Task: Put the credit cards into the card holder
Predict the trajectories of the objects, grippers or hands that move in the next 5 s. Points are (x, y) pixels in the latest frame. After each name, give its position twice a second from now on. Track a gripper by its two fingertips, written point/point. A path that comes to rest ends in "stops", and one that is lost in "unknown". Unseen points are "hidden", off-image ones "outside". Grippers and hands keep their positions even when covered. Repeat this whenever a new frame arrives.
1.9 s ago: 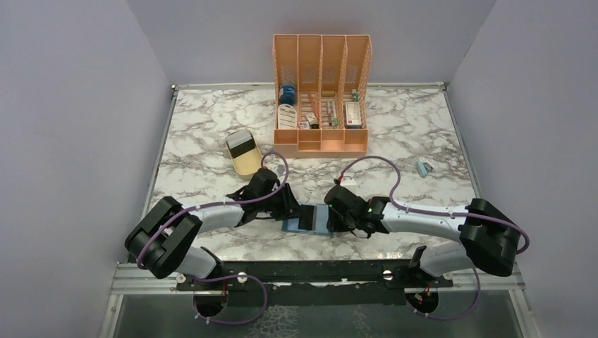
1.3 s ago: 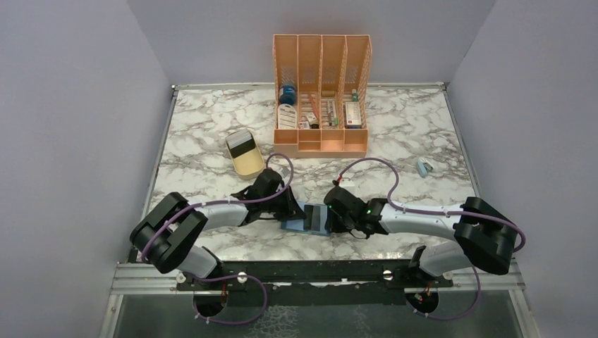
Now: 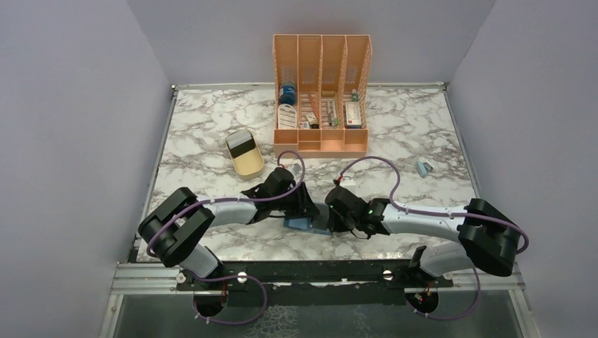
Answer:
black credit card: (242, 148) hidden hidden hidden (241, 148) (241, 148) (240, 148) (239, 146) (253, 149) (280, 167) (297, 192)
robot's left gripper: (313, 214)/(319, 212) (303, 185)/(313, 184) (263, 137)/(277, 141) (244, 131)/(255, 139) (235, 136)/(245, 144) (236, 136)/(243, 142) (238, 137)/(241, 139) (246, 135)/(246, 135) (254, 131)/(254, 131) (285, 166)/(285, 166) (296, 180)/(296, 180)
robot's right gripper: (328, 224)/(334, 224) (324, 217)/(331, 217) (320, 218)/(329, 217) (315, 214)/(325, 213) (314, 214)/(324, 214) (315, 214)/(324, 214) (315, 214)/(324, 214) (315, 214)/(324, 214) (317, 205)/(326, 205) (311, 202)/(319, 200) (306, 193)/(314, 190)

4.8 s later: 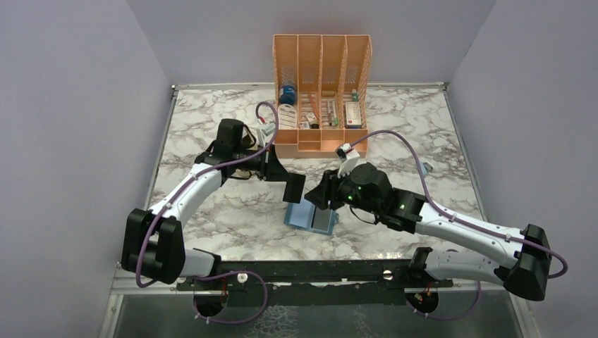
black credit card: (293, 188) (302, 199) (304, 204) (311, 209) (317, 212) (318, 213) (319, 215) (319, 217) stops
robot's left gripper: (292, 178)/(292, 178) (301, 186)/(301, 186) (304, 191)/(304, 191) (303, 187)/(305, 190) (291, 191)/(295, 191) (289, 208)/(291, 208) (289, 212)/(290, 212) (289, 213)/(290, 213) (291, 212)/(292, 212) stops
robot's right gripper: (306, 194)/(315, 191) (308, 193)/(317, 190) (309, 193)/(318, 191) (315, 195)/(316, 195) (320, 199)/(321, 199) (326, 200)/(327, 200) (324, 204)/(325, 204) (324, 207)/(325, 207) (322, 209)/(323, 209) (319, 208)/(320, 208) (318, 205)/(330, 204)

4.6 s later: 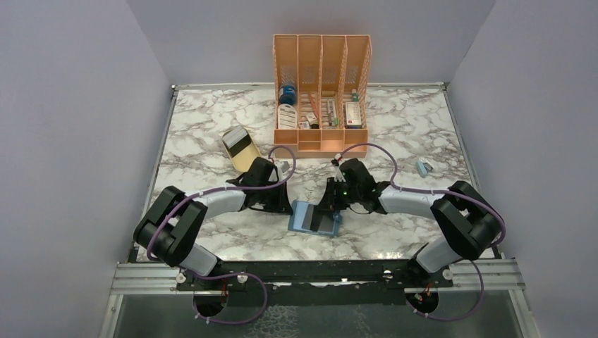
robot's left gripper: (292, 212)/(293, 212) (295, 214)/(296, 213) (296, 213)/(297, 213) (299, 213)/(299, 213) (301, 214)/(301, 214) (291, 189)/(297, 189) (242, 148)/(252, 150) (232, 132)/(242, 137) (232, 131)/(241, 138) (242, 131)/(252, 135) (283, 188)/(290, 188)
robot's right gripper: (318, 207)/(320, 207) (318, 205)/(331, 205) (317, 213)/(329, 215) (314, 214)/(325, 216) (314, 217)/(323, 219) (320, 218)/(328, 219) (321, 219)/(328, 220) (321, 221)/(325, 222) (321, 219)/(327, 220) (320, 216)/(326, 217) (320, 222)/(324, 223)

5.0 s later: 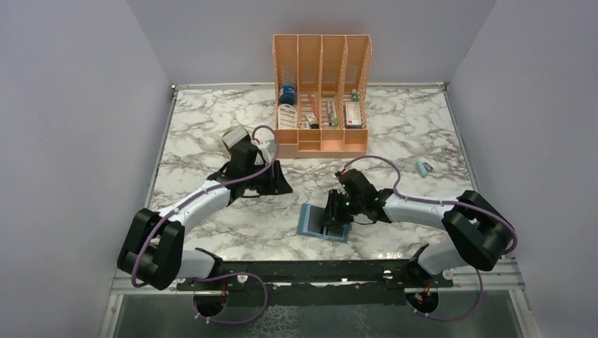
robot's left gripper: (284, 189)/(291, 189) (303, 208)/(311, 206) (307, 214)/(315, 212) (316, 213)/(322, 211) (331, 216)/(337, 215) (328, 206)/(335, 205) (263, 147)/(274, 148) (229, 132)/(241, 137) (231, 133)/(241, 139) stops
robot's right gripper: (320, 222)/(324, 223) (320, 222)/(322, 223) (320, 222)/(322, 223) (324, 218)/(330, 218) (343, 203)/(351, 204) (346, 200)/(354, 201) (337, 211)/(345, 211) (332, 218)/(342, 218) stops

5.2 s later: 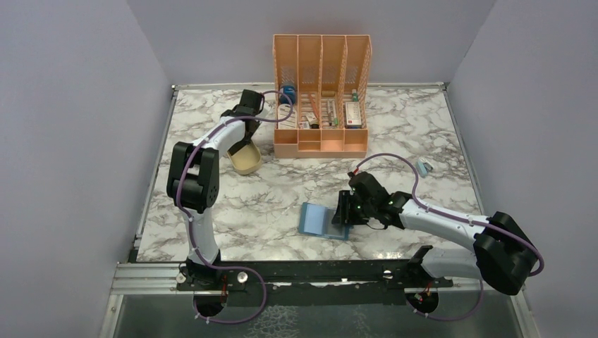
black credit card: (238, 145) (237, 142) (235, 141) (269, 160) (302, 190) (317, 213) (321, 224) (319, 226) stops
robot's left gripper: (232, 136)/(237, 139) (236, 136)/(236, 137) (247, 133)/(247, 133) (272, 154)/(272, 154) (298, 186)/(298, 186) (317, 208)/(317, 208) (319, 221)/(319, 221) (320, 220)/(320, 220) (313, 222)/(313, 222) (310, 219)/(310, 219) (314, 215)/(314, 215)

